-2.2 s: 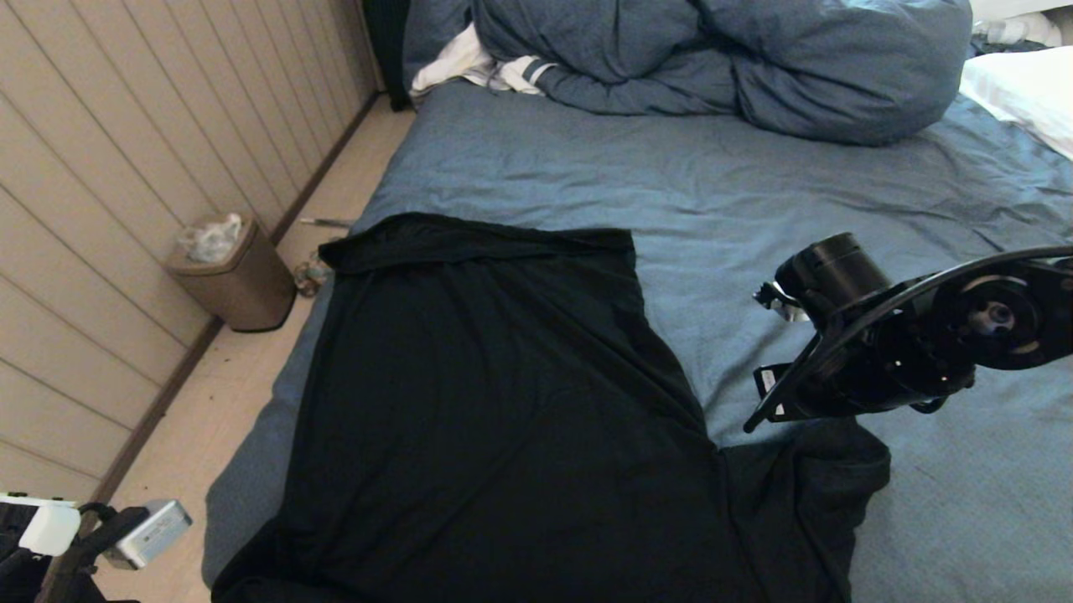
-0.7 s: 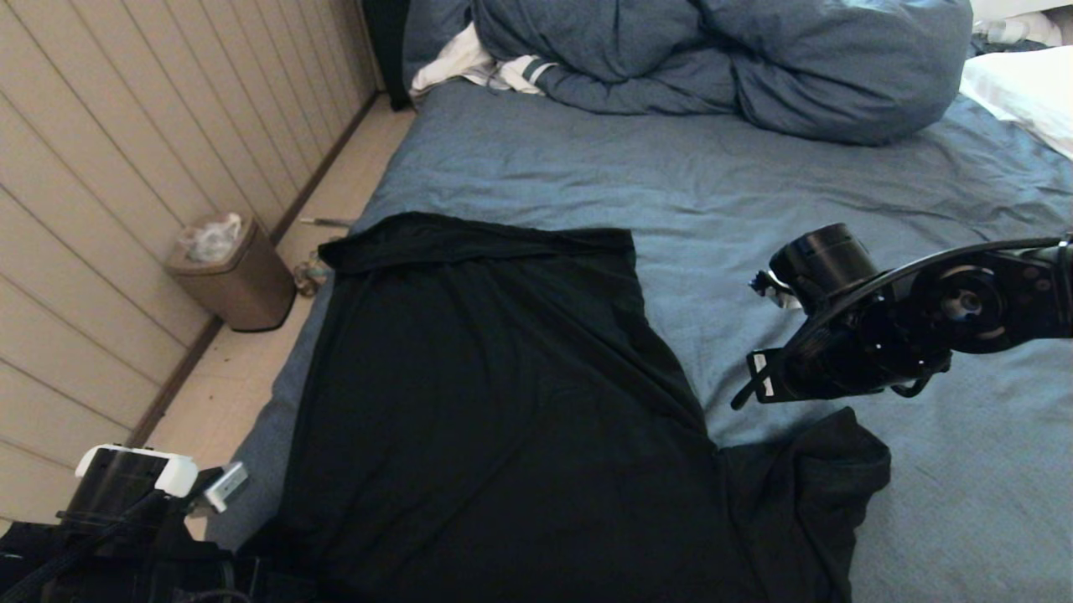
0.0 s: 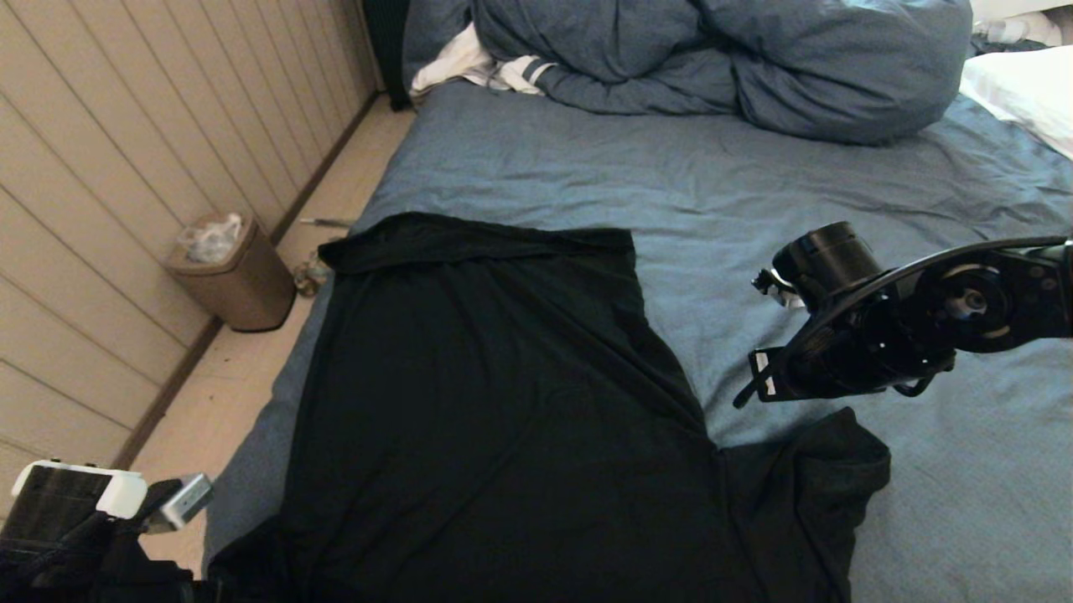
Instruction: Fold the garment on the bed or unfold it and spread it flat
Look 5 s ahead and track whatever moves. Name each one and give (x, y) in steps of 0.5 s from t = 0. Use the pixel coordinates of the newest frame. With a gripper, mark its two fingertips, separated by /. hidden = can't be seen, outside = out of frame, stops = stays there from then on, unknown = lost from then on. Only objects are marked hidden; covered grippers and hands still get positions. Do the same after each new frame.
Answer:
robot's left gripper: (257, 601)/(258, 601) (184, 570)/(186, 570) (174, 534)/(175, 534) (171, 512)/(172, 512) (127, 489)/(180, 492) (140, 497)/(199, 502) outside (230, 586)/(232, 586) (252, 569)/(253, 569) (233, 552)/(234, 552) (178, 539)/(179, 539)

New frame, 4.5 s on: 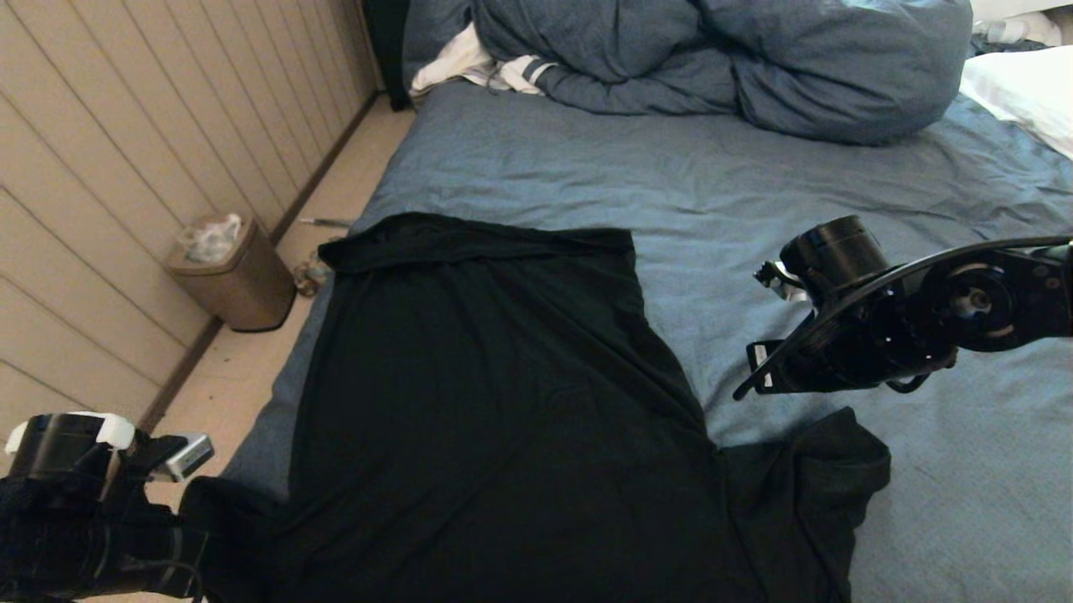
robot's left gripper: (230, 551)/(231, 551) (175, 537)/(176, 537) (161, 493)/(162, 493) (219, 387)/(221, 387) (297, 309)/(298, 309) (382, 272)/(383, 271) (415, 277)/(416, 277) (399, 239)/(399, 239) (378, 216)/(379, 216) (350, 184)/(351, 184) (336, 247)/(337, 246)
robot's right gripper: (766, 376)/(768, 376) (764, 374)/(767, 374) (767, 374)/(770, 374) (742, 321)/(744, 322) (700, 284)/(703, 284) (677, 284)/(679, 285) (675, 291)/(677, 291) (673, 296)/(675, 296) (659, 295)/(660, 295) (653, 282)/(655, 283) (660, 292)/(662, 292)

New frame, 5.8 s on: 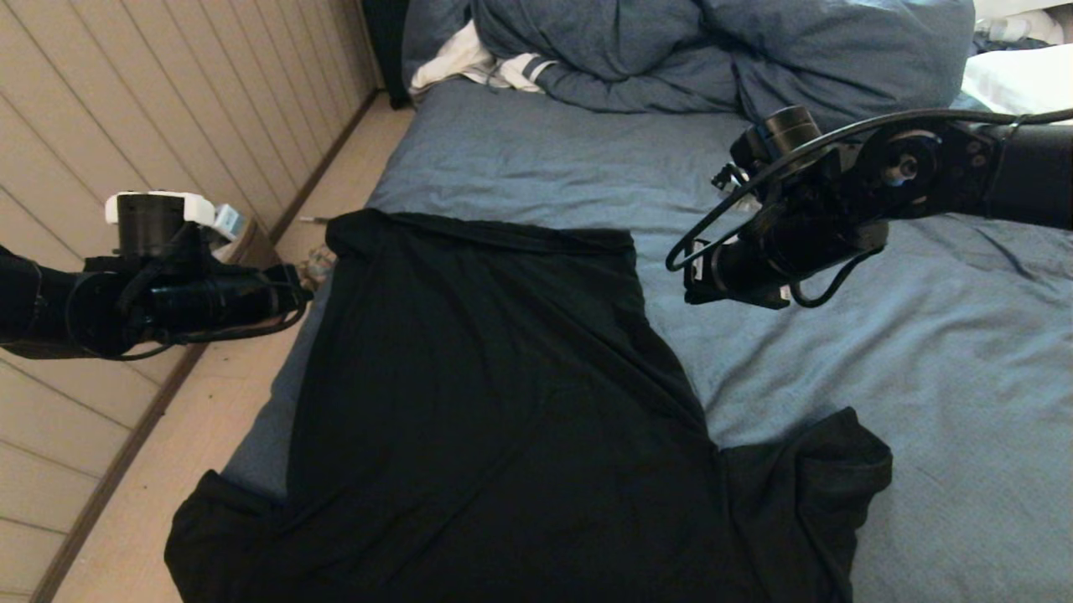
robot's left gripper: (309, 297)/(310, 297) (304, 325)/(335, 312) (311, 337)/(355, 317) (334, 333)/(348, 327) (343, 332)/(344, 331) (343, 332)/(344, 332) (335, 330)/(336, 330) (326, 324)/(326, 324) (323, 328)/(324, 328) (312, 329)/(326, 325) (254, 285)/(291, 264)
robot's right gripper: (686, 298)/(689, 298) (706, 303)/(709, 303) (697, 303)/(699, 304) (668, 309)/(670, 309) (642, 305)/(665, 307) (611, 327)/(664, 329) (639, 330)/(641, 330) (663, 322)/(665, 322) (695, 335)/(697, 335) (677, 331)/(700, 333) (646, 271)/(698, 279)

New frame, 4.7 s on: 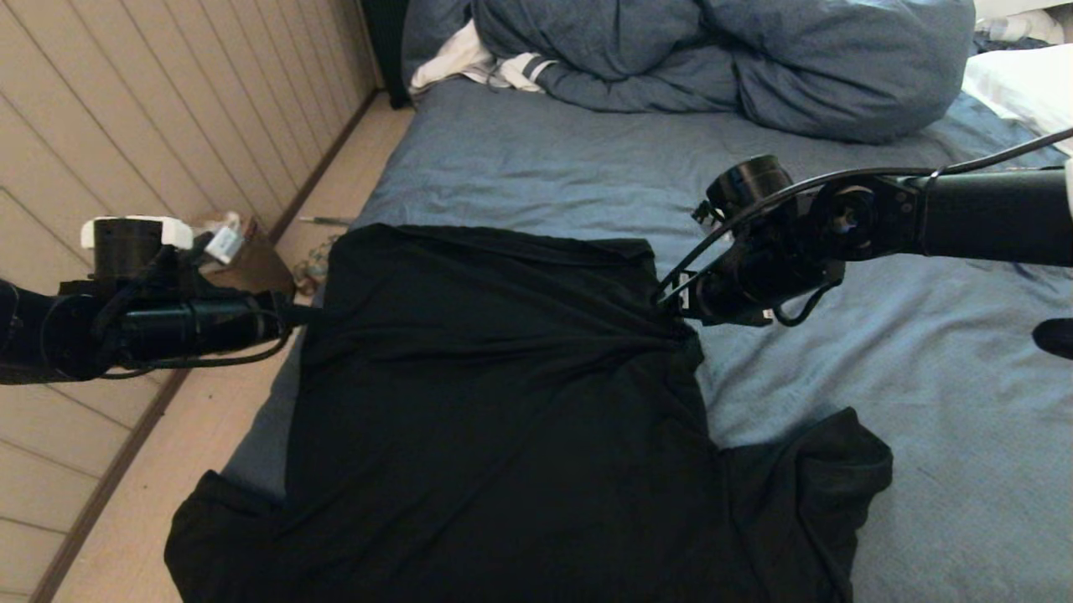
robot's left gripper: (294, 323)/(322, 313) (237, 270)/(278, 243) (242, 286)/(288, 257) (262, 299)/(310, 271) (289, 311)/(340, 286) (298, 318)/(349, 294) (293, 313)/(345, 289) (229, 273)/(290, 239) (41, 275)/(129, 230) (37, 520)/(133, 509) (47, 529)/(142, 521)
robot's right gripper: (661, 314)/(701, 318) (630, 258)/(672, 263) (628, 271)/(630, 271) (632, 262)/(634, 262) (639, 230)/(641, 230) (679, 175)/(681, 175) (724, 140)/(727, 140) (778, 112)/(781, 112) (867, 245)/(871, 245) (958, 476)/(962, 475) (906, 501)/(910, 501)

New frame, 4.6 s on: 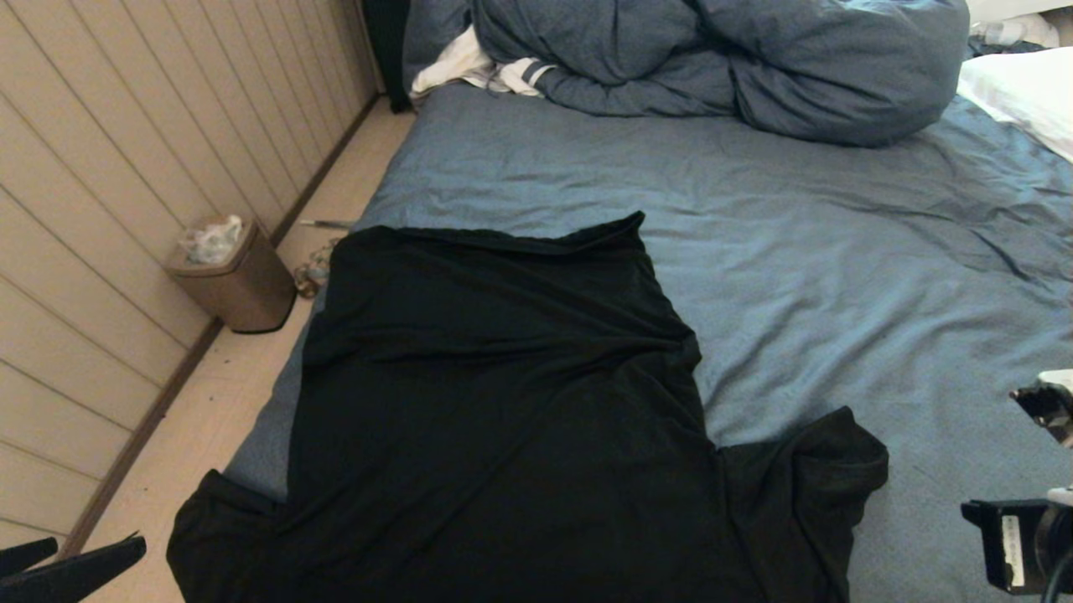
robot's left gripper: (45, 543)/(142, 534) (43, 521)/(138, 514) (48, 517)/(142, 508) (66, 512)/(156, 505) (88, 503)/(171, 495) (91, 499)/(174, 490) (92, 498)/(175, 488) (100, 490)/(182, 479) (103, 489)/(184, 478) (78, 481)/(164, 470) outside/(77, 557)
robot's right gripper: (958, 502)/(962, 502) (883, 477)/(887, 477) (824, 466)/(827, 466) (864, 492)/(867, 492) (944, 521)/(947, 521) (917, 492)/(920, 491) (813, 471)/(816, 471) (863, 506)/(866, 505) (958, 524)/(961, 524) (971, 490)/(974, 490) (1050, 495)/(1053, 495)

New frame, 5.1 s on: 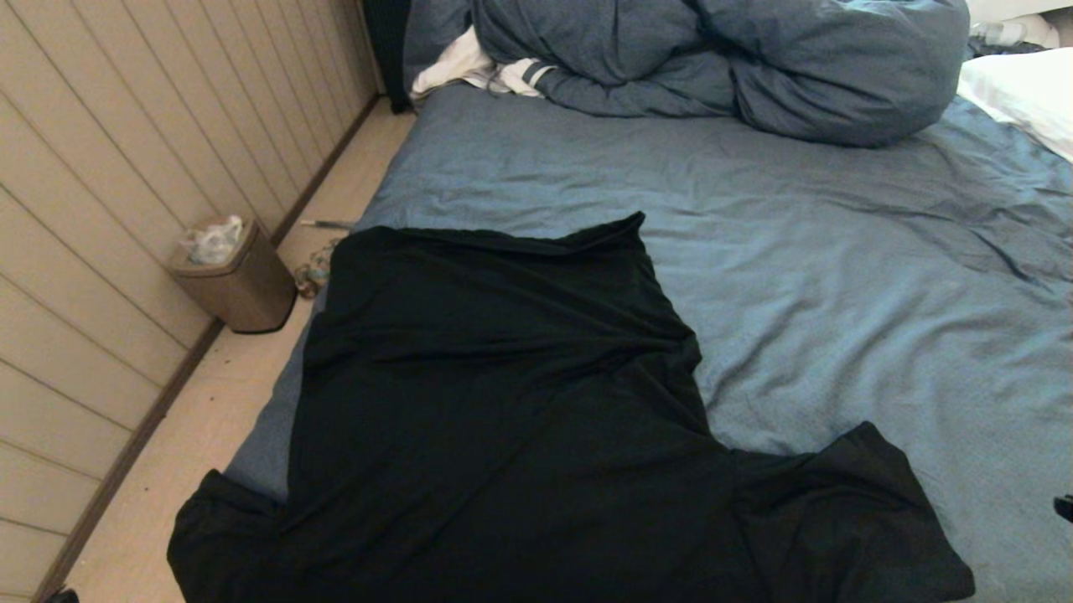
robot's left gripper: outside/(72, 585) outside outside outside outside outside outside outside stops
robot's right gripper: (1057, 503)/(1061, 503) outside outside outside stops

